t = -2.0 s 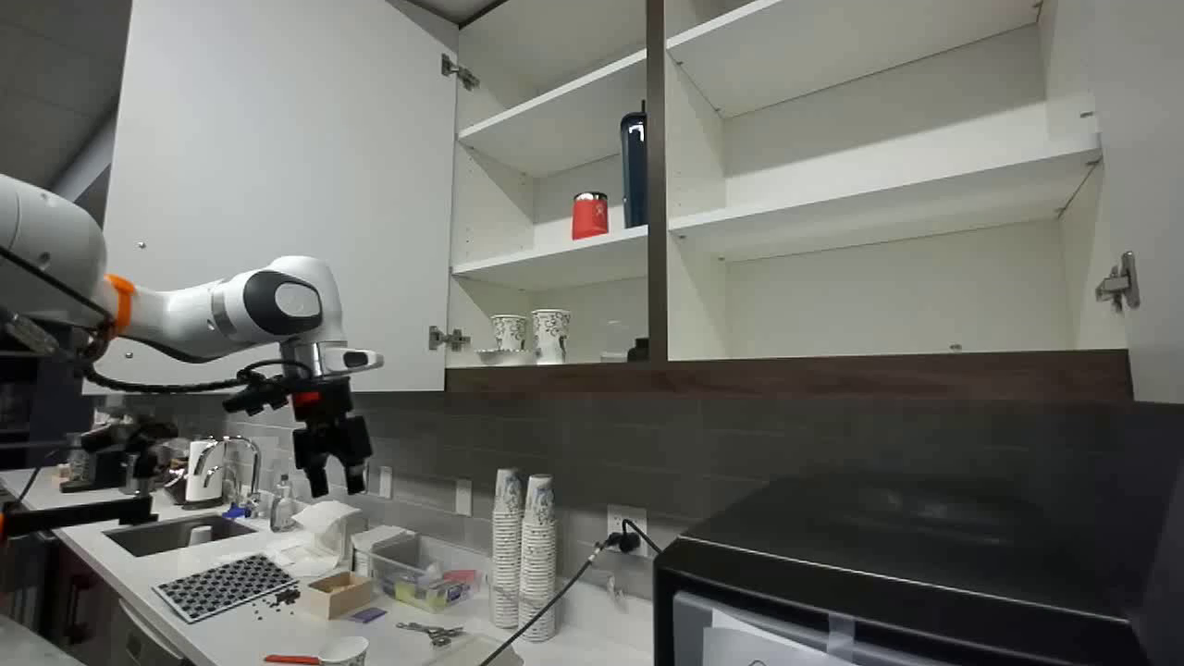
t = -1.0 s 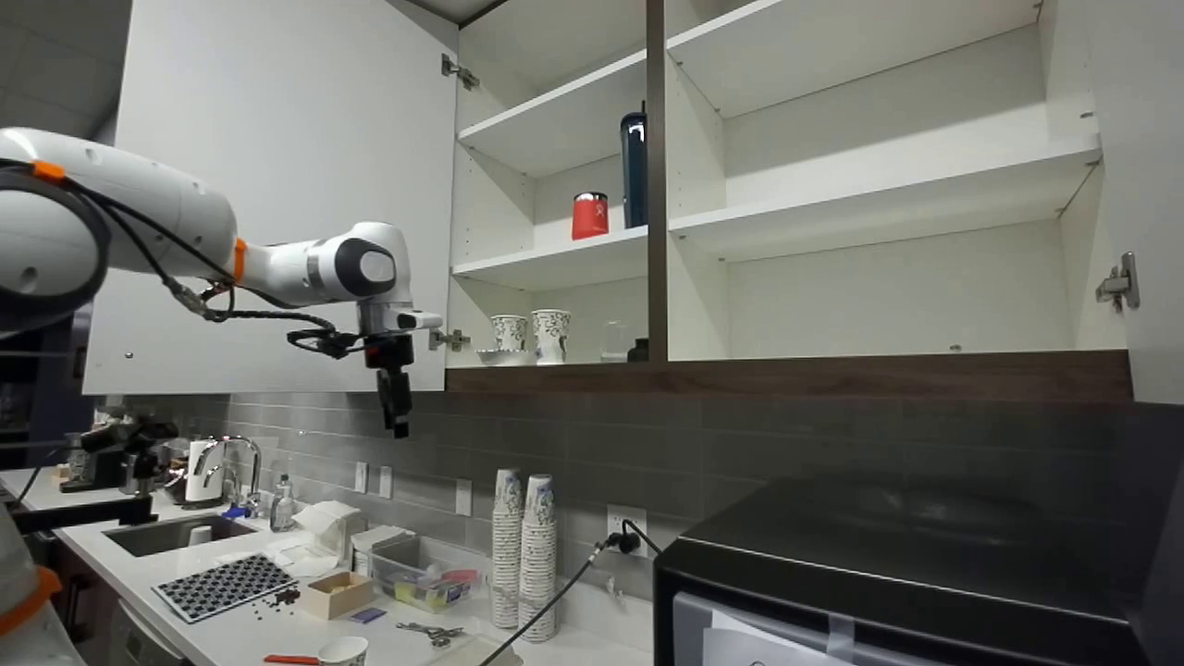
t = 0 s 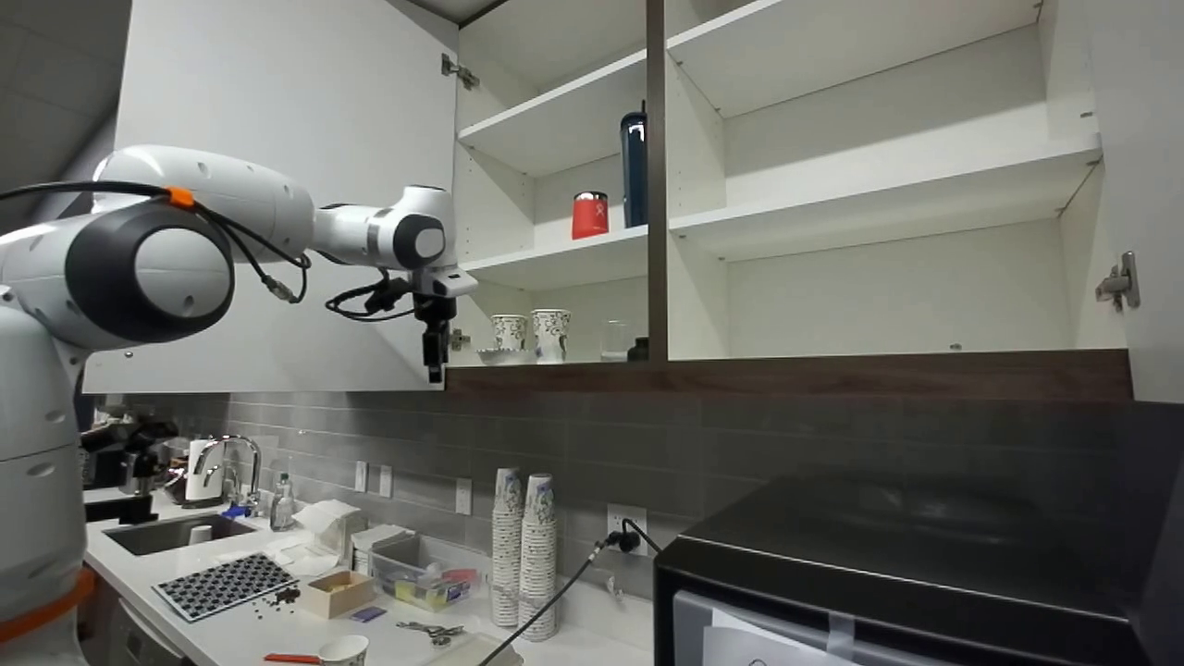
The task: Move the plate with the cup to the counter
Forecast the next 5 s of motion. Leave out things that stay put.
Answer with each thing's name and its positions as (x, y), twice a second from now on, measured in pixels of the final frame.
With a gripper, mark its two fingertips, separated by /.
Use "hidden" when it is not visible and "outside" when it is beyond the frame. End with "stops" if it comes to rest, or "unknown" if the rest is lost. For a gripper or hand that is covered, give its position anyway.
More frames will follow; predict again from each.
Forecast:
gripper: (439, 383)/(445, 364) (473, 362)/(479, 334) (476, 362)/(480, 341) (481, 362)/(486, 333) (488, 359)/(491, 346) (496, 353)/(496, 352) (497, 351)/(497, 351) (493, 345)/(493, 344) (494, 341)/(494, 340) (500, 350)/(501, 346) (502, 360)/(505, 341)

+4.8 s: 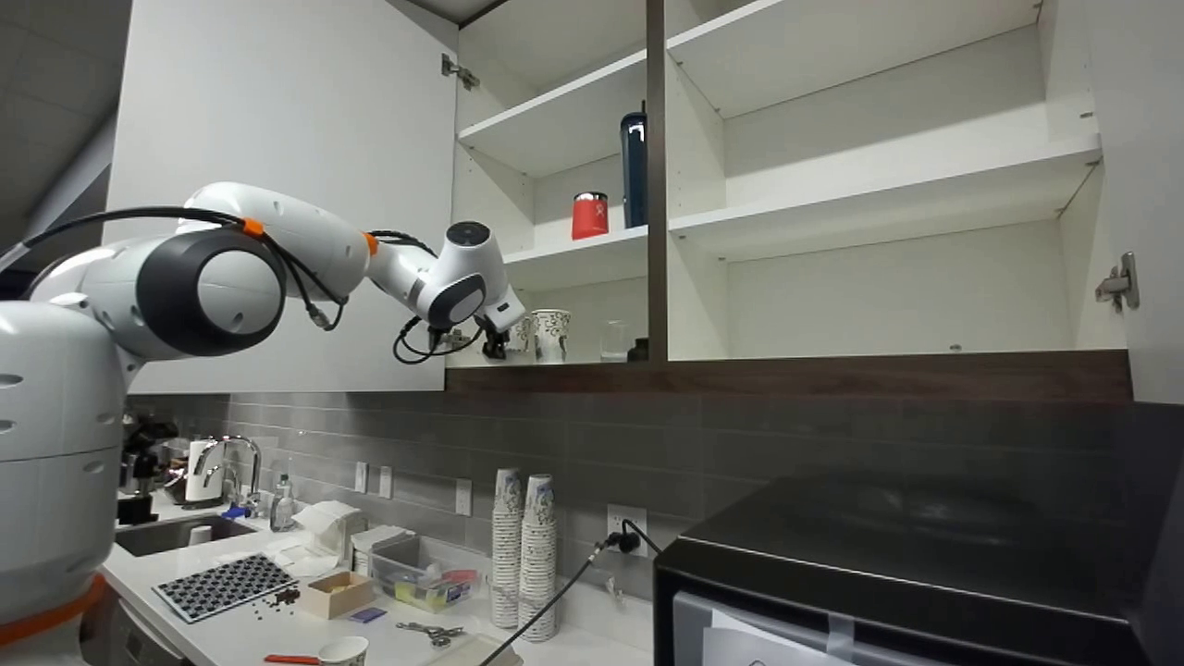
small white plate: (505, 357) (505, 357) (507, 357) (505, 357) (494, 342) (474, 344) (451, 363) (440, 385) (429, 407) (430, 410) (444, 454)
patterned paper cup: (512, 337) (512, 337) (514, 337) (510, 335) (496, 322) (474, 323) (451, 339) (439, 361) (427, 383) (428, 386) (442, 428)
gripper: (501, 358)/(505, 342) (504, 356)/(505, 350) (506, 358)/(506, 358) (504, 355)/(504, 354) (493, 341)/(493, 341) (470, 341)/(470, 340) (450, 360)/(450, 359) (432, 398)/(433, 397) (430, 404)/(430, 403) (430, 404)/(430, 403) (446, 451)/(446, 450)

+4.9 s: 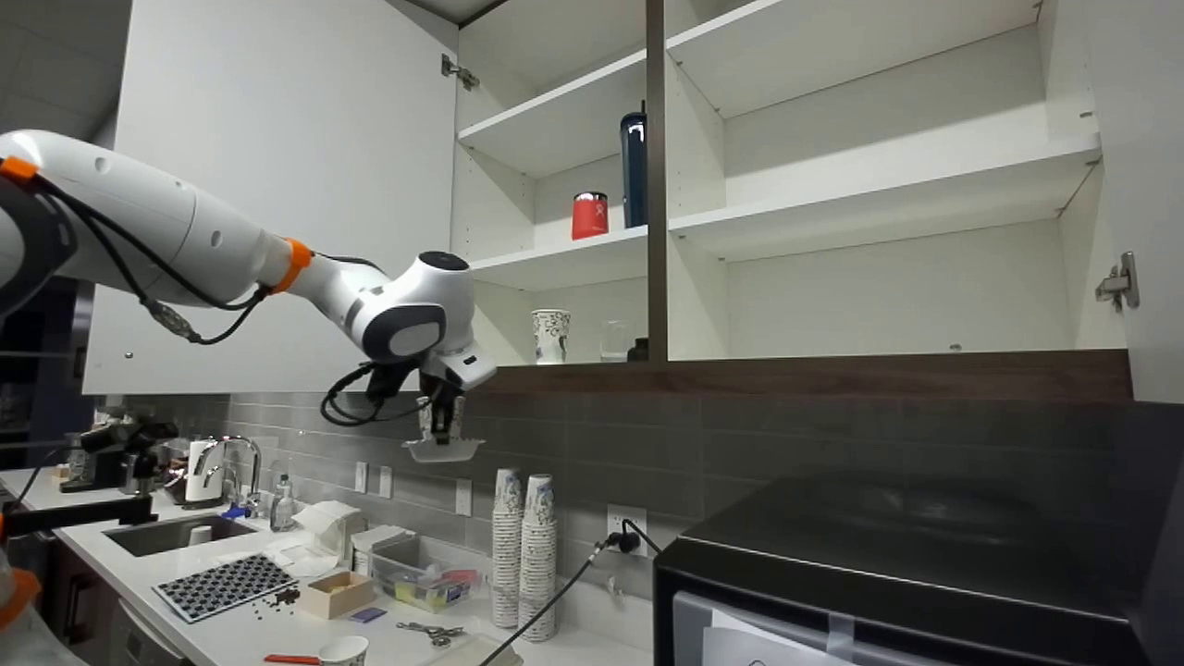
small white plate: (442, 450) (456, 482) (458, 508) (458, 534) hidden hidden hidden hidden hidden hidden hidden
patterned paper cup: (440, 424) (451, 457) (452, 483) (453, 508) (458, 547) (466, 599) (474, 650) hidden hidden hidden hidden
gripper: (443, 444)/(443, 443) (459, 482)/(459, 481) (454, 520)/(454, 519) (455, 543)/(455, 542) (466, 553)/(466, 552) (490, 599)/(491, 598) (510, 631)/(510, 630) outside outside outside outside

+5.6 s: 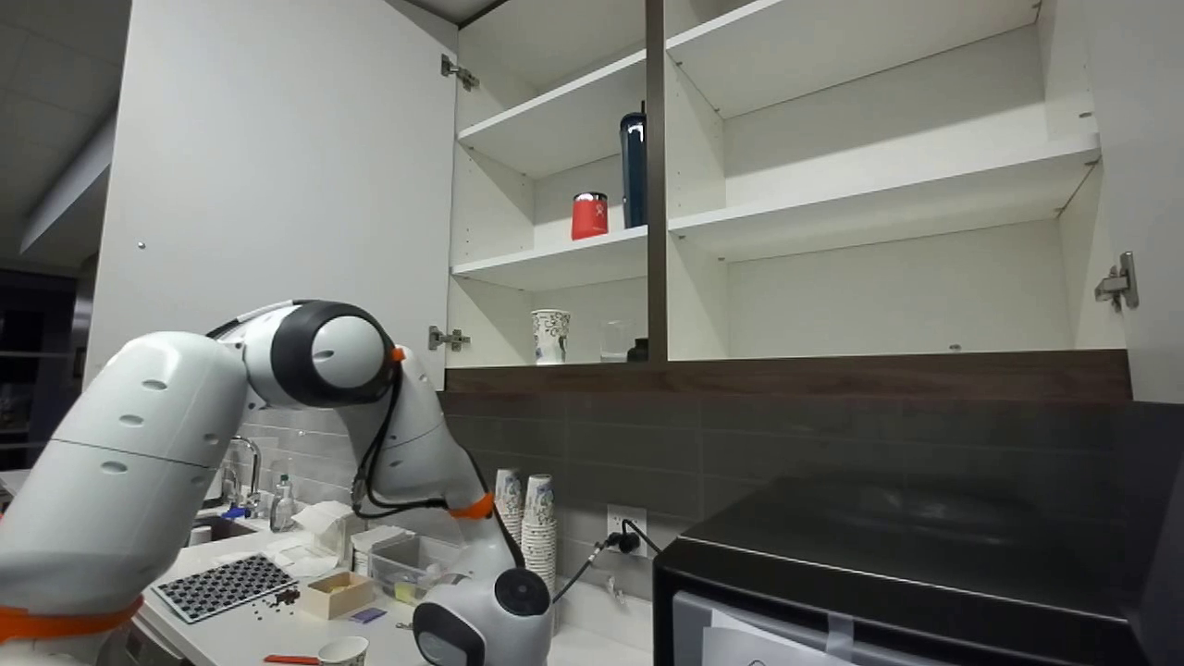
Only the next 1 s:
gripper: outside outside outside/(469, 642)

